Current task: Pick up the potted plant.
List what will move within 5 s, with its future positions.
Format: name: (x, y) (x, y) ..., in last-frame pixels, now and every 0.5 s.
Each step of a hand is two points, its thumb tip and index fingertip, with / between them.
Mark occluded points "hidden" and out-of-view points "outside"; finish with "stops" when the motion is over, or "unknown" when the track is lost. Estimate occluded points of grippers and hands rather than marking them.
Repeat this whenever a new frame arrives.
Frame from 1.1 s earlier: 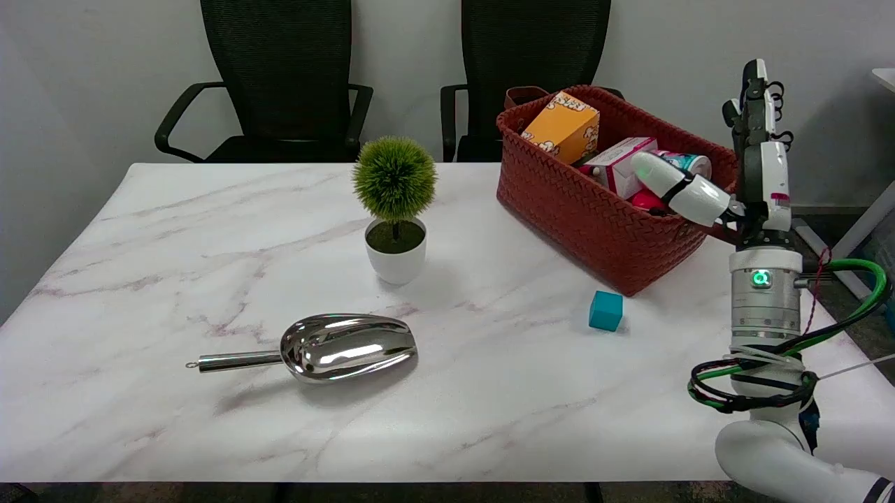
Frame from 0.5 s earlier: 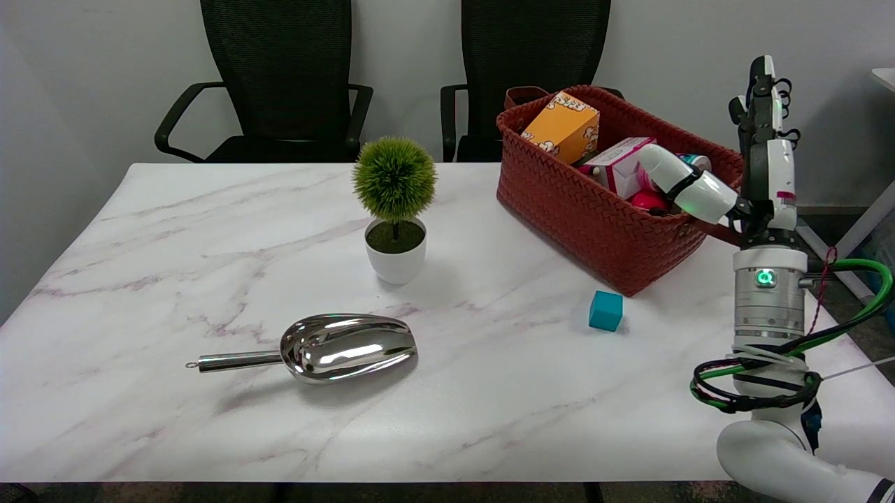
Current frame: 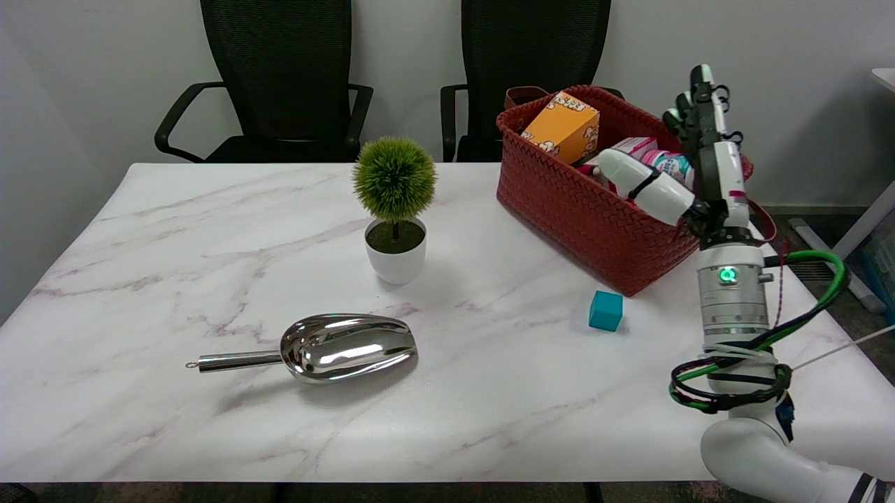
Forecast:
five-fingered robot hand: (601, 156)/(701, 67) (549, 177)/(631, 95) (496, 198)/(561, 123) (466, 205)/(524, 138) (435, 212)/(487, 152) (414, 226)/(461, 169) (401, 249)/(450, 182) (392, 258)/(441, 190) (383, 263)/(436, 199) (378, 263)/(434, 204) (372, 263)/(429, 207)

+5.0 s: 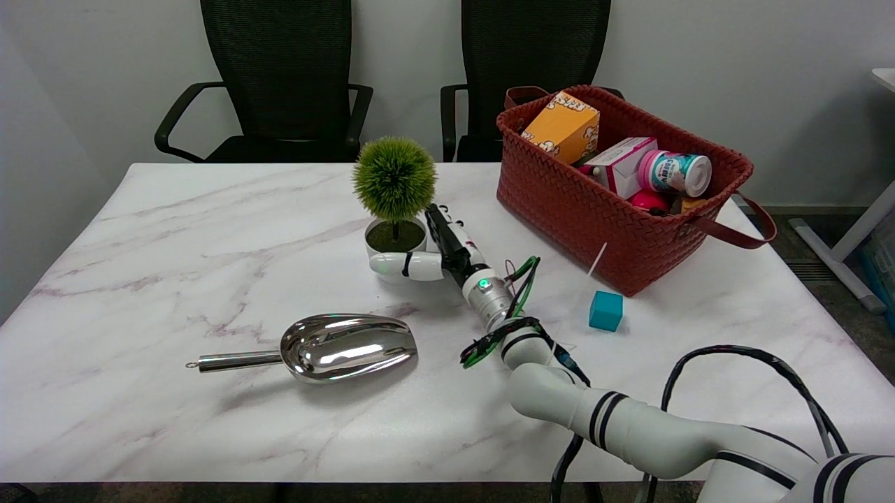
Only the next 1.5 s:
five-fingered robot hand: (372, 263)/(429, 207) (370, 263)/(426, 209) (368, 263)/(409, 215) (369, 261)/(402, 216)

